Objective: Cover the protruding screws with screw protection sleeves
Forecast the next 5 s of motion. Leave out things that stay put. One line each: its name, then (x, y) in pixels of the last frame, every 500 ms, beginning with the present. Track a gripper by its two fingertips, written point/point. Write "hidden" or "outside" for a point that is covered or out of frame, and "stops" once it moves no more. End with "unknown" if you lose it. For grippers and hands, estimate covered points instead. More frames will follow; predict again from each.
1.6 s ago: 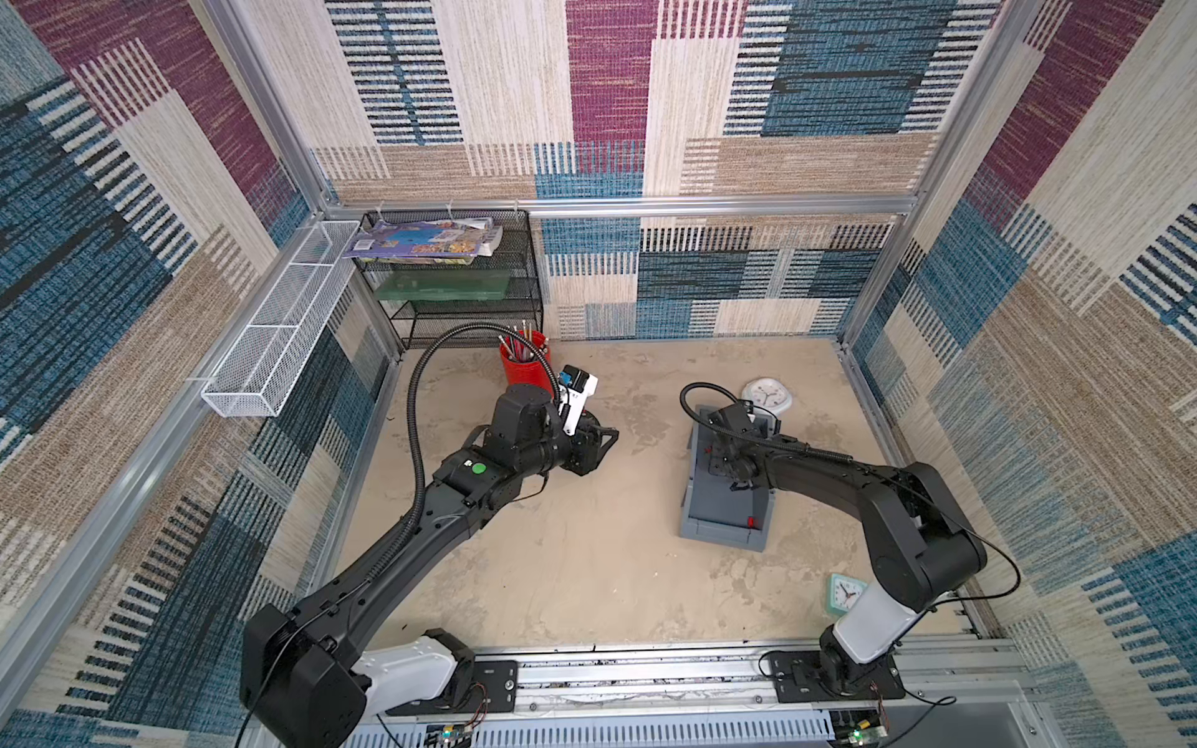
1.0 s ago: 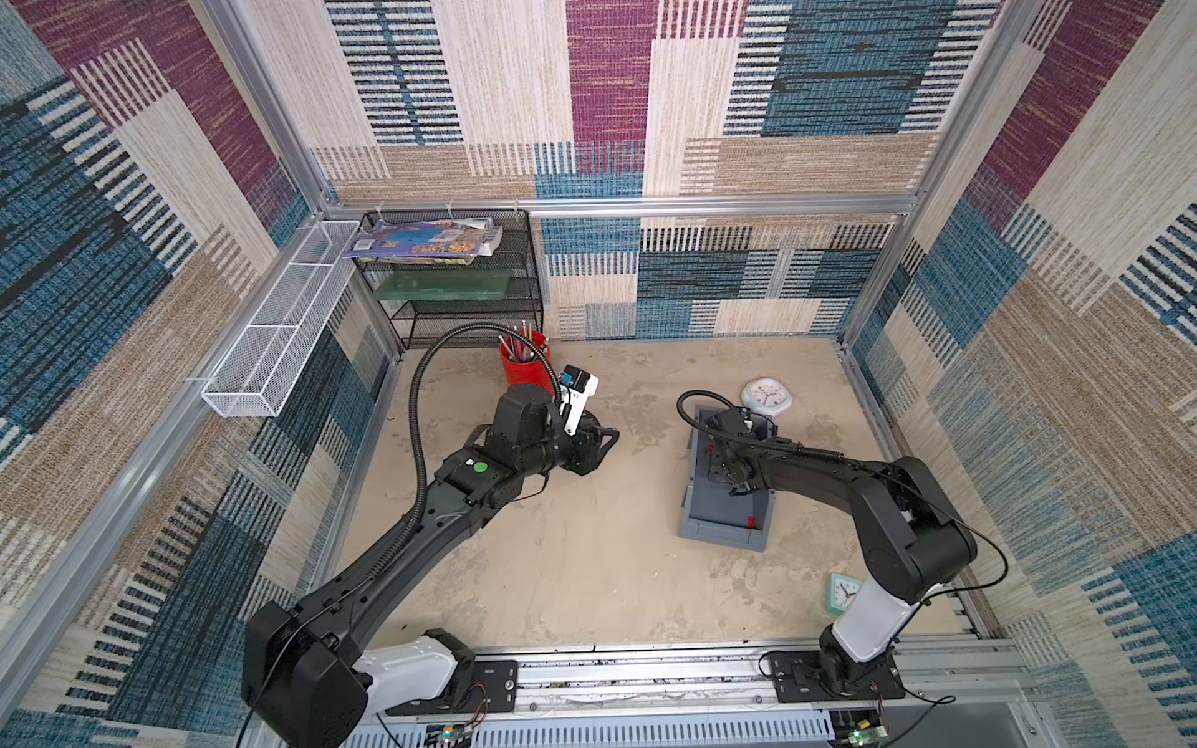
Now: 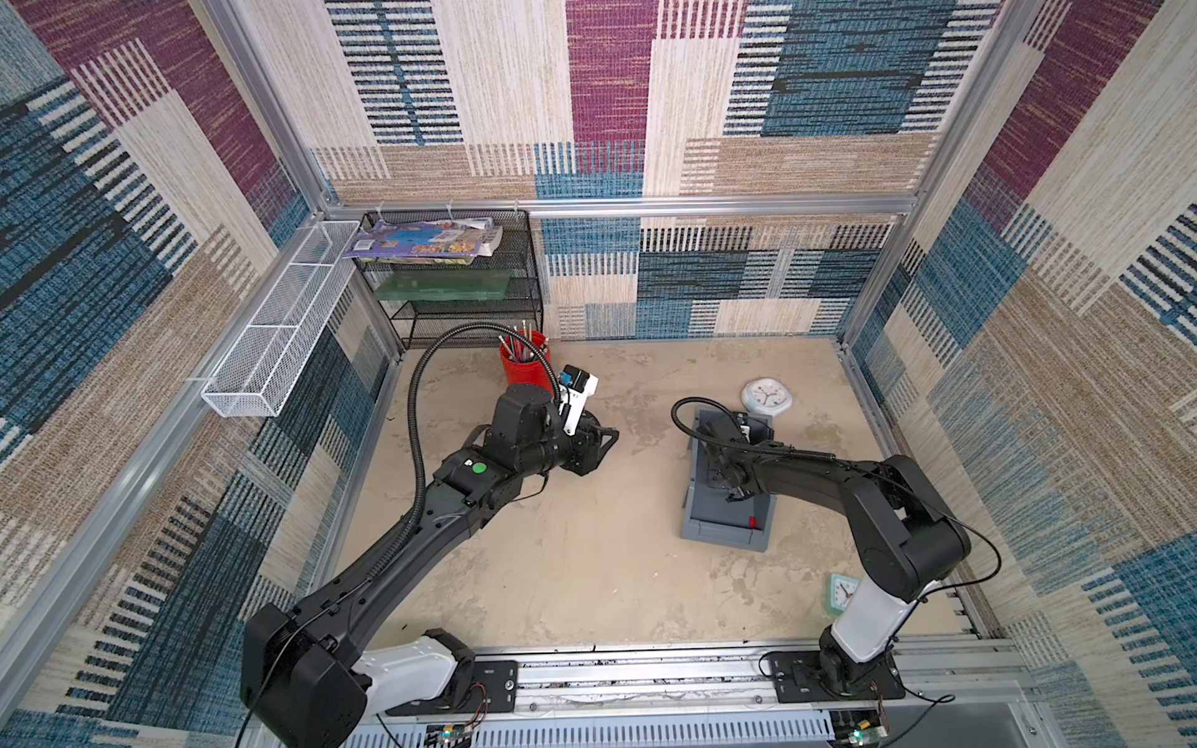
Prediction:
robot's left gripper: (596, 425)/(617, 435) (594, 424)/(615, 434) (592, 424)/(613, 434) (631, 414)/(649, 416) (691, 399)/(701, 394) (711, 406)/(718, 401) (714, 415)/(719, 410) (718, 416)/(721, 414) (718, 414)/(720, 413) (717, 414)/(717, 414) (644, 414)/(646, 414)
robot's right gripper: (732, 473)/(738, 473) (740, 472)/(740, 472) (738, 459)/(738, 459) (735, 427)/(735, 427) (737, 419)/(737, 419) (727, 412)/(727, 412) (728, 408)/(728, 408) (722, 411)/(722, 411) (721, 412)/(721, 412) (722, 411)/(722, 411) (695, 420)/(704, 417)

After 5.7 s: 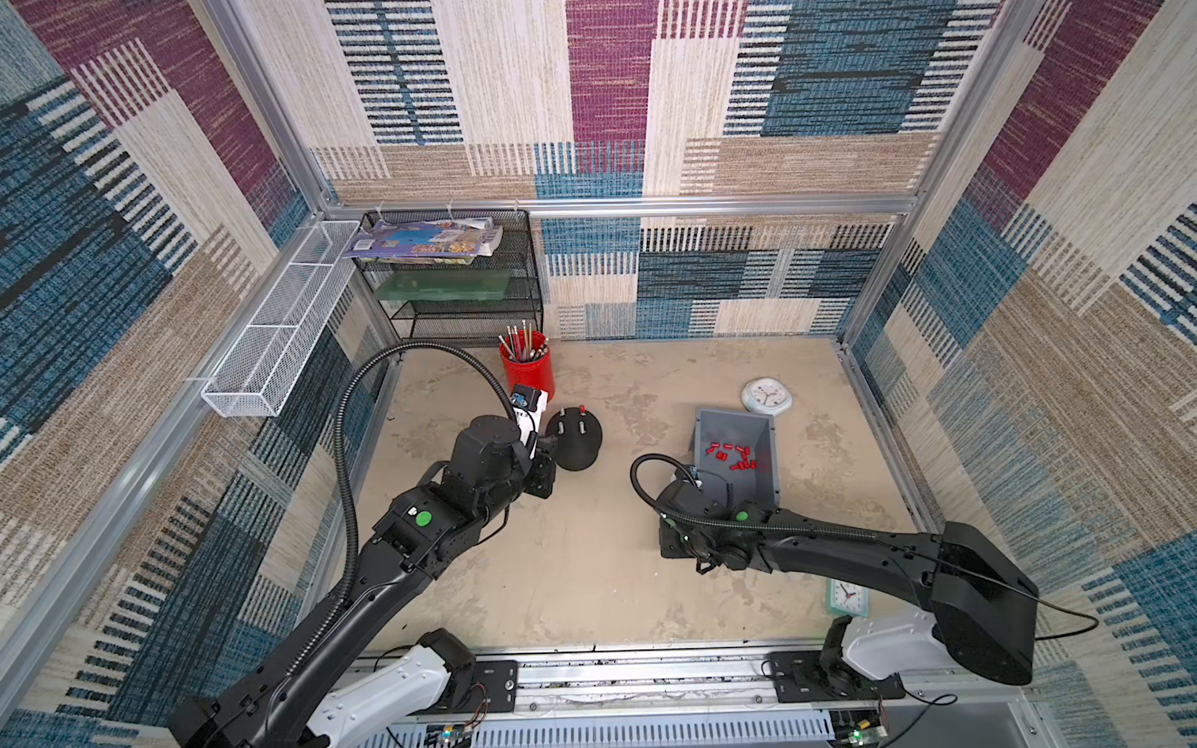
gray plastic bin: (733, 477) (754, 467) stops
red screw sleeve: hidden (713, 548) (713, 548) hidden hidden hidden hidden (713, 424) (686, 422) (666, 440) (655, 447)
robot's left gripper: (545, 439)/(555, 442) (545, 442)/(555, 445) (546, 445)/(556, 448) (539, 445)/(549, 447) (534, 445)/(544, 447) (535, 445)/(545, 447) (541, 445)/(552, 448) (618, 438)/(625, 446) (651, 442)/(652, 454) (658, 458)/(658, 460) (653, 461)/(653, 463)
robot's right gripper: (665, 534)/(675, 534) (697, 520)/(707, 521) (705, 524)/(717, 526) (705, 533)/(725, 536) (711, 544)/(724, 546) (713, 546)/(720, 547) (698, 525)/(701, 525) (708, 433)/(710, 431) (667, 433)/(668, 426) (658, 446)/(658, 438) (659, 449)/(659, 441)

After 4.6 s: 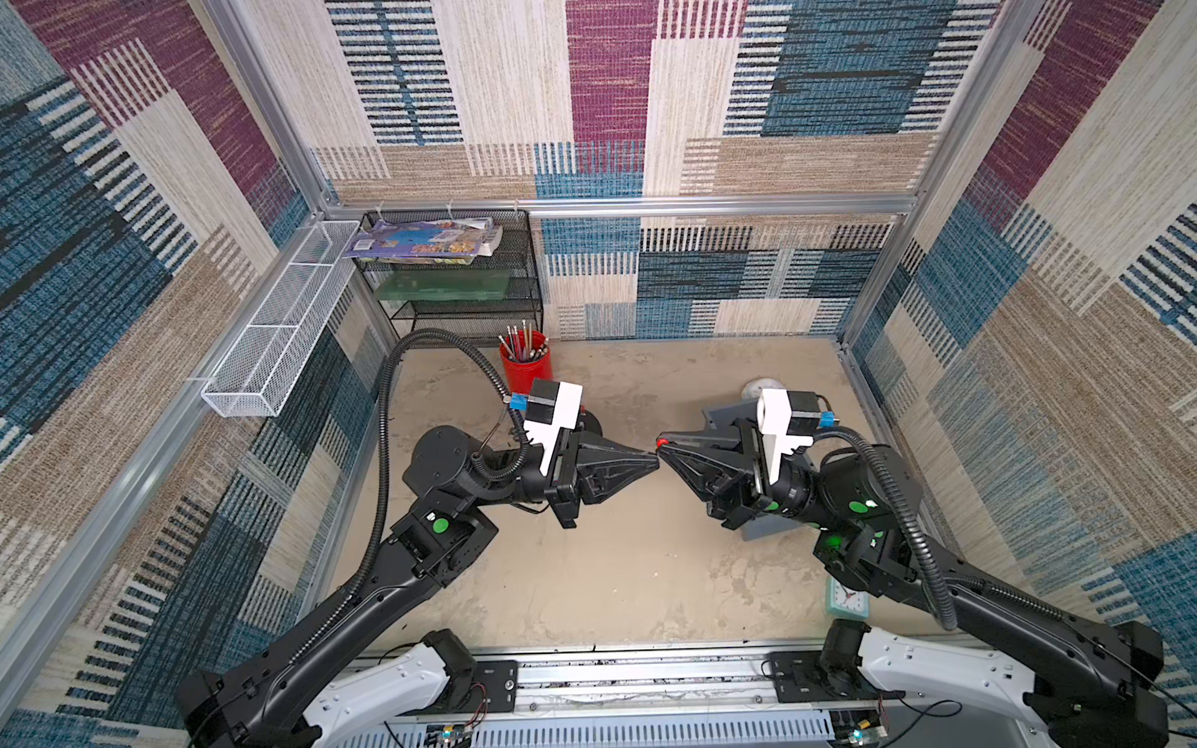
red screw sleeve: (662, 443) (653, 448) (645, 453) (660, 503) (690, 574) (690, 579) (690, 582) (690, 582) (690, 582) hidden hidden
robot's left gripper: (657, 460)/(657, 461) (653, 456)/(653, 465) (623, 422)/(637, 452) (624, 434)/(636, 467) (585, 397)/(600, 414) (574, 405)/(590, 420) stops
robot's right gripper: (659, 446)/(659, 438) (661, 448)/(661, 440) (640, 442)/(639, 434) (636, 442)/(634, 434) (671, 407)/(681, 407) (705, 544)/(712, 545) (686, 571)/(696, 569) stops

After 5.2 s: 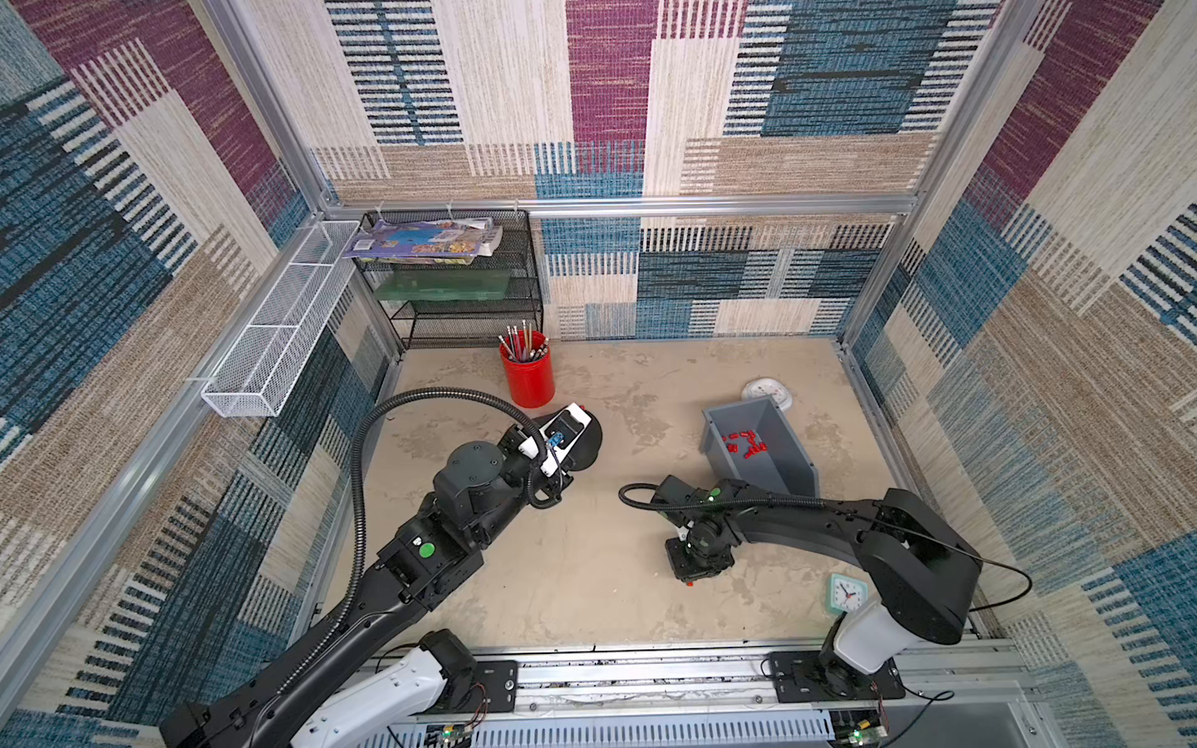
red screw sleeve: (690, 582) (690, 582) (690, 582) hidden hidden (579, 418) stops
robot's left gripper: (568, 409)/(585, 425) (568, 410)/(585, 426) (569, 410)/(586, 426) (555, 386)/(574, 397) (538, 388)/(558, 394) (522, 387)/(543, 392) (521, 387)/(542, 393) (521, 387)/(541, 393) (520, 387)/(541, 393) (521, 388)/(541, 394) (529, 387)/(551, 396)
robot's right gripper: (684, 577)/(692, 575) (685, 577)/(691, 576) (681, 562)/(682, 562) (633, 453)/(633, 453) (600, 403)/(600, 403) (578, 414)/(579, 413) (582, 413)/(582, 412) (580, 416)/(581, 415) (577, 421)/(579, 420) (572, 430)/(586, 420) (613, 383)/(629, 376)

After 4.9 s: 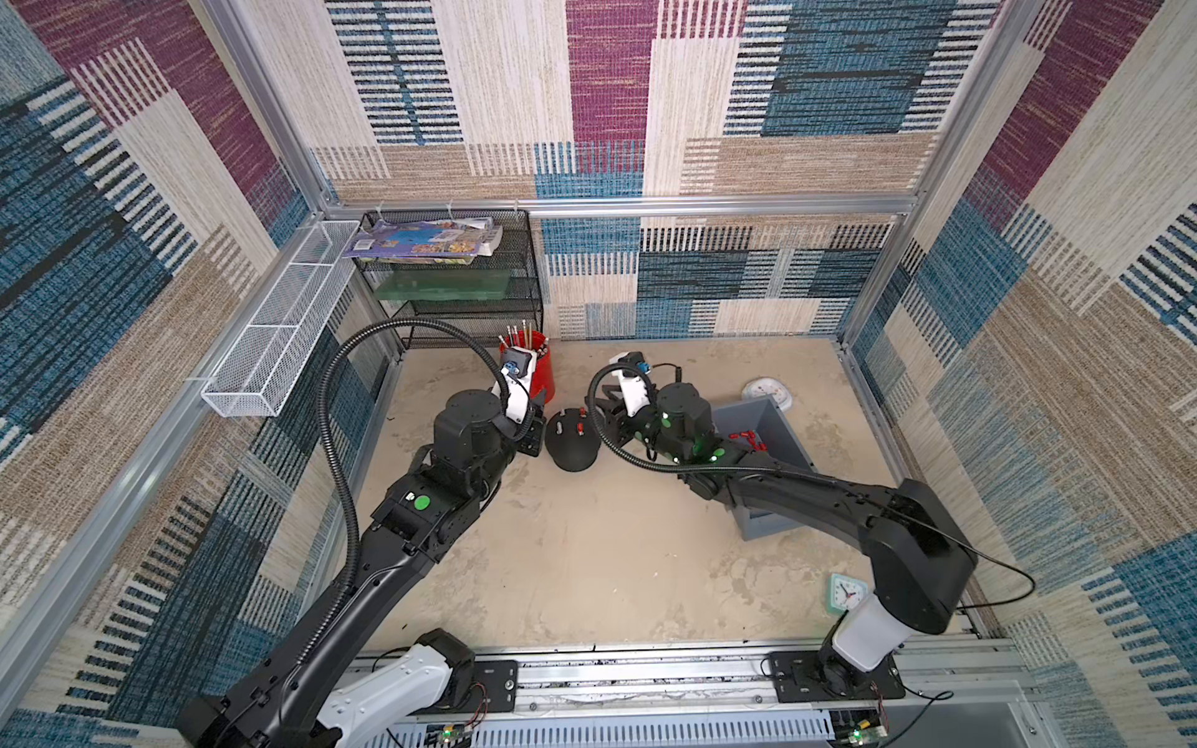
gray plastic bin: (761, 466) (761, 466) (761, 466) (758, 463) (751, 459) (744, 462) stops
robot's left gripper: (522, 385)/(543, 392) (590, 403)/(608, 416) (607, 410)/(624, 424) stops
robot's right gripper: (588, 398)/(604, 389) (742, 406)/(754, 408) (758, 425)/(767, 427) (735, 439)/(741, 441) (729, 434)/(734, 435) (708, 433)/(713, 434) (700, 415)/(706, 417) (725, 431)/(734, 433) stops

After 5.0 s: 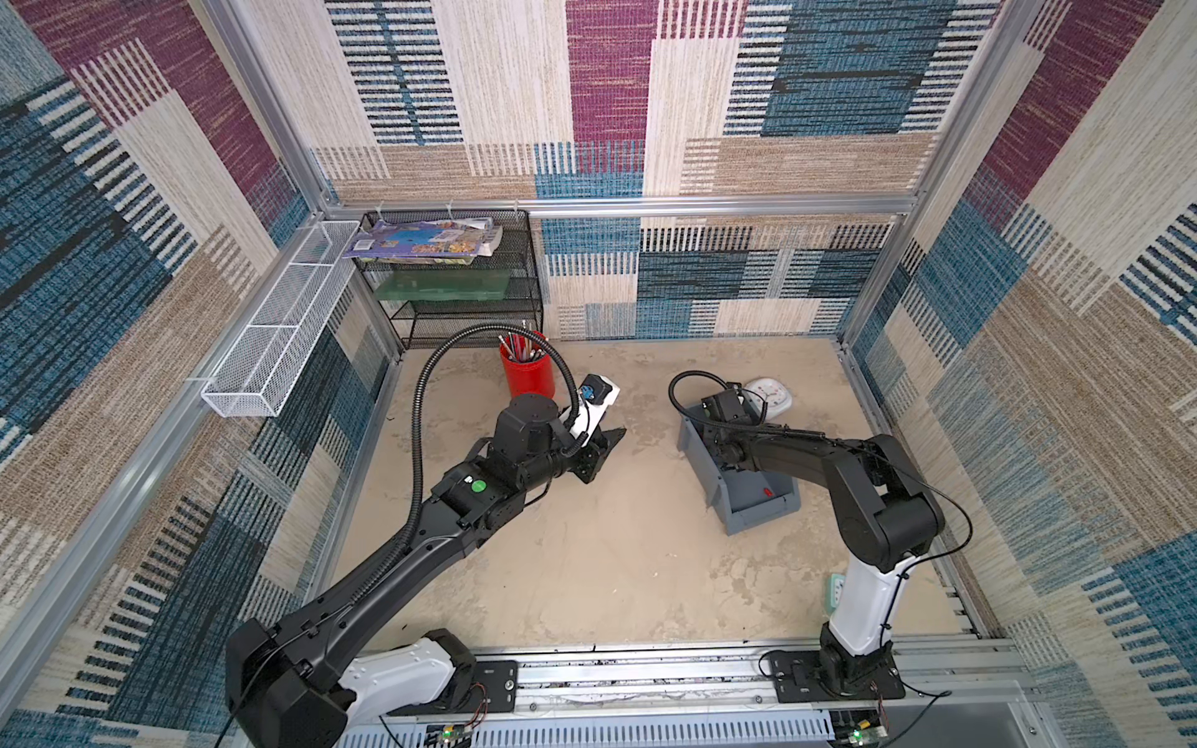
robot's right gripper: (720, 437)/(729, 438) (721, 440)/(730, 441) (717, 437)/(727, 437) (717, 447)/(727, 448) (717, 448)/(725, 449) (713, 452)/(724, 453) (714, 459)/(723, 460) (712, 464)/(723, 464) (710, 466)/(721, 467) (712, 468)/(720, 468) (719, 464)/(720, 464)

